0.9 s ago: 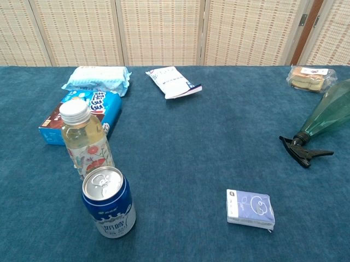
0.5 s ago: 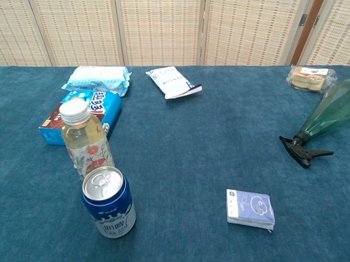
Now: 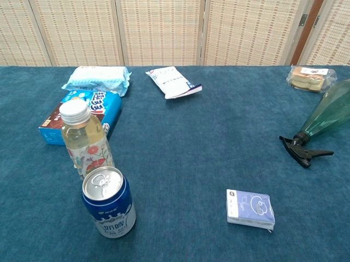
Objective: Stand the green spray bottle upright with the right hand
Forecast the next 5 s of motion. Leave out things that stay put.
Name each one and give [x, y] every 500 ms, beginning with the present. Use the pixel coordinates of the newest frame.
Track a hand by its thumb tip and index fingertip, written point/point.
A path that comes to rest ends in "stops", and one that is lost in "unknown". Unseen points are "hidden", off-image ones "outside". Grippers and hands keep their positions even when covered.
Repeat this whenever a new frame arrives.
green spray bottle: [330, 115] [330, 115] [330, 115] [330, 115] [330, 115] [330, 119] [329, 117] [329, 107] [331, 82] [347, 71] [342, 83]
right robot hand: outside [349, 97]/[320, 69] [333, 113]/[295, 86] [322, 128]/[284, 103] [321, 135]/[284, 111] [316, 138]/[287, 119] [309, 128]/[287, 111] [305, 111]/[286, 92] [310, 80]/[297, 54] [340, 51]/[325, 35] outside

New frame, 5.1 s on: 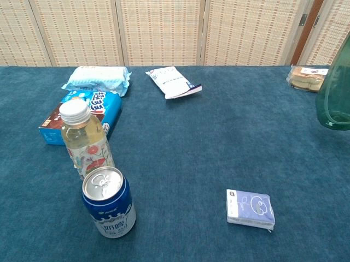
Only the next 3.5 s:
green spray bottle: [341, 85] [335, 90] [327, 101] [326, 104] [326, 104] [326, 101] stops
right robot hand: outside outside [349, 61]/[342, 38] [349, 63]/[341, 39] [349, 65]/[344, 40] [349, 61]/[349, 32] outside outside

